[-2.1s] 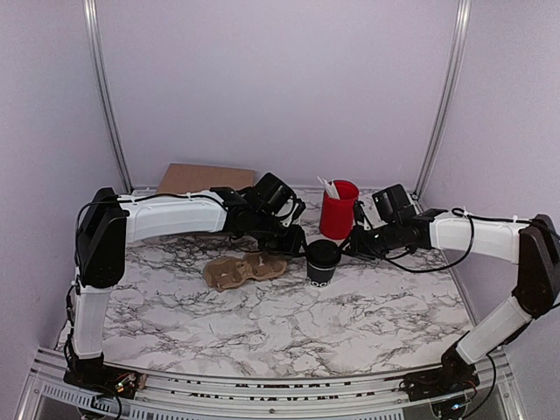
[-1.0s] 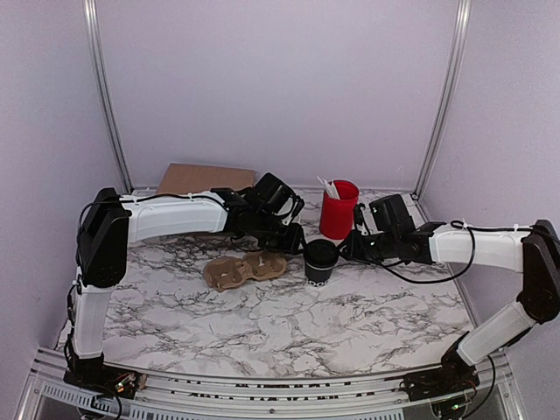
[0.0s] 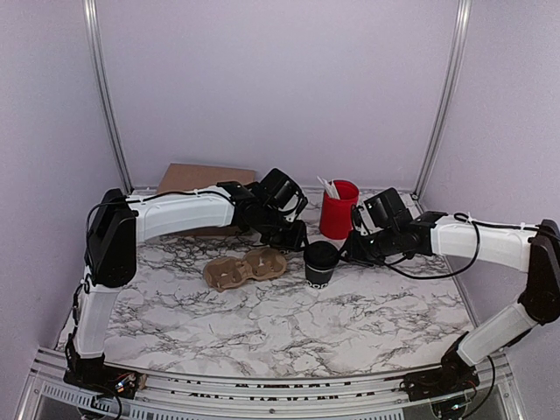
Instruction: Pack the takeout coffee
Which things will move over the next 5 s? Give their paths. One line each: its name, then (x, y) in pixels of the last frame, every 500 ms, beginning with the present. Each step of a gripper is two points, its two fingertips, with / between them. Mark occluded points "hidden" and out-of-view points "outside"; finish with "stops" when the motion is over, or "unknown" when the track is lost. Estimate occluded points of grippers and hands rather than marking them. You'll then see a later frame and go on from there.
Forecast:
robot's left gripper: (296, 247)/(308, 249) (297, 246)/(309, 248) (290, 248)/(303, 250) (288, 254)/(301, 256) (292, 258)/(304, 260) (289, 264)/(301, 266) (289, 264)/(301, 267) (280, 249)/(292, 251) (289, 251)/(301, 254) (293, 254)/(306, 256) (287, 252)/(300, 255)

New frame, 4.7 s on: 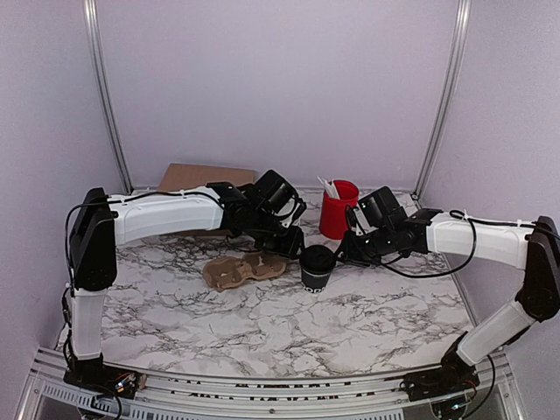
robot's left gripper: (291, 253)/(304, 255) (289, 253)/(301, 255) (291, 255)/(303, 257) (294, 250)/(306, 251) (295, 250)/(306, 252) (295, 246)/(308, 247) (301, 240)/(314, 241) (289, 248)/(302, 249) (293, 257)/(306, 258) (295, 260)/(307, 261) (295, 263)/(308, 264)
robot's right gripper: (334, 257)/(340, 258) (334, 257)/(340, 258) (334, 257)/(340, 258) (334, 258)/(340, 260) (333, 260)/(339, 262) (333, 259)/(341, 261) (335, 245)/(344, 248) (346, 246)/(356, 248) (350, 257)/(357, 259) (347, 259)/(353, 261) (346, 258)/(352, 261)

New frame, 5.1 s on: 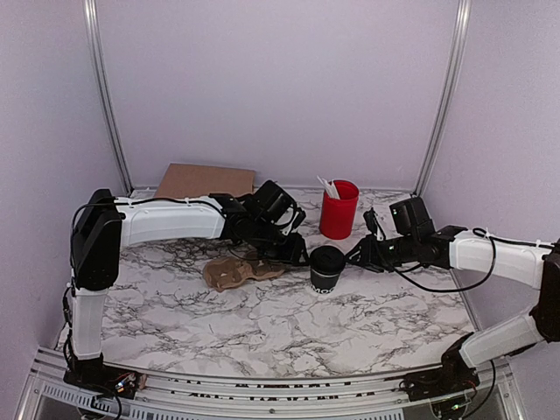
robot's left gripper: (295, 263)/(308, 264) (296, 261)/(309, 262) (298, 257)/(311, 258) (299, 258)/(312, 259) (299, 259)/(311, 260) (303, 259)/(311, 259) (301, 256)/(308, 256) (304, 251)/(313, 252) (308, 243)/(320, 244) (299, 248)/(311, 249) (291, 261)/(303, 262)
robot's right gripper: (345, 258)/(352, 260) (346, 258)/(351, 260) (346, 261)/(351, 263) (344, 261)/(349, 263) (341, 261)/(346, 263) (341, 265)/(344, 266) (338, 265)/(340, 266) (338, 266)/(342, 268) (338, 267)/(344, 269) (340, 252)/(345, 255) (343, 255)/(348, 257)

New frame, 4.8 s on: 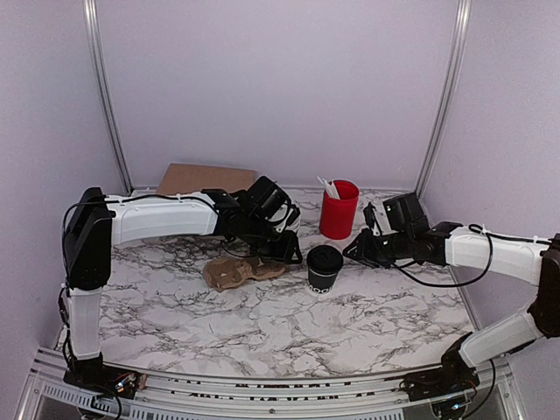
robot's left gripper: (289, 260)/(301, 261) (294, 261)/(306, 262) (299, 259)/(311, 260) (300, 262)/(312, 263) (302, 261)/(313, 261) (301, 260)/(312, 260) (301, 257)/(312, 258) (305, 246)/(316, 247) (278, 232)/(291, 233) (225, 211)/(257, 209) (209, 205)/(242, 201)
robot's right gripper: (344, 252)/(349, 254) (343, 255)/(348, 257) (343, 255)/(347, 257) (343, 257)/(347, 259) (341, 258)/(345, 259) (339, 258)/(341, 259) (339, 255)/(343, 257) (334, 243)/(340, 245) (325, 231)/(344, 233) (313, 235)/(344, 235) (310, 237)/(341, 235)

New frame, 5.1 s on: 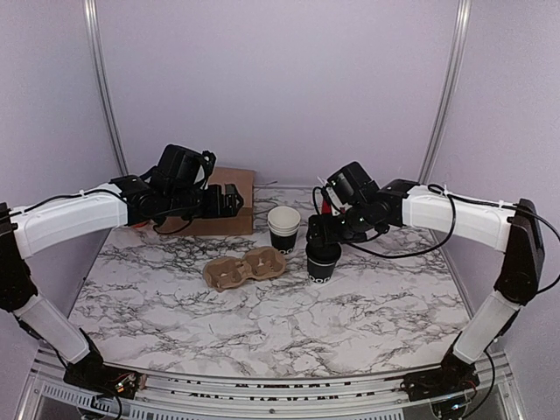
black lidded coffee cup: (323, 259) (323, 259) (323, 259) (323, 259) (325, 258) (344, 258) (387, 255) (412, 252) (419, 252) stops
robot's right gripper: (308, 238)/(339, 236) (310, 245)/(338, 241) (310, 247)/(335, 243) (310, 249)/(337, 244) (312, 250)/(338, 245) (329, 250)/(354, 245) (384, 241)/(408, 243) (412, 238)/(434, 243) (409, 238)/(438, 245) stops

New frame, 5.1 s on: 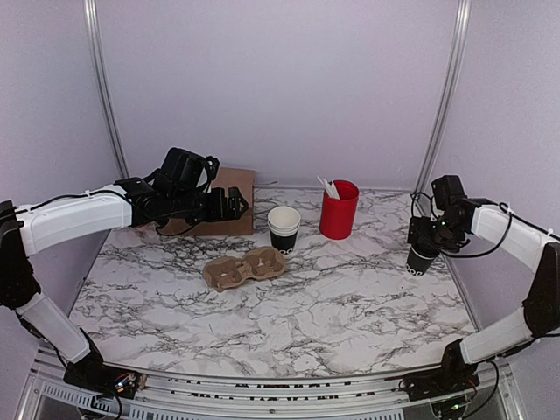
brown cardboard cup carrier: (245, 268) (245, 268) (246, 269) (249, 271) (251, 273) (282, 285) (296, 291) (296, 291) (296, 291) (304, 290) (312, 289)
robot's left gripper: (214, 211)/(246, 206) (214, 211)/(246, 206) (215, 218)/(247, 214) (212, 249)/(243, 246) (226, 269)/(256, 266) (284, 284)/(315, 285) (265, 260)/(297, 260) (225, 228)/(257, 223) (213, 227)/(245, 221) stops
robot's right gripper: (411, 237)/(442, 244) (414, 227)/(446, 234) (394, 221)/(426, 227) (384, 217)/(415, 223) (381, 220)/(412, 226) (379, 221)/(410, 227) (353, 235)/(384, 234) (289, 279)/(318, 266) (280, 297)/(303, 279) (286, 294)/(303, 280) (292, 297)/(309, 285)

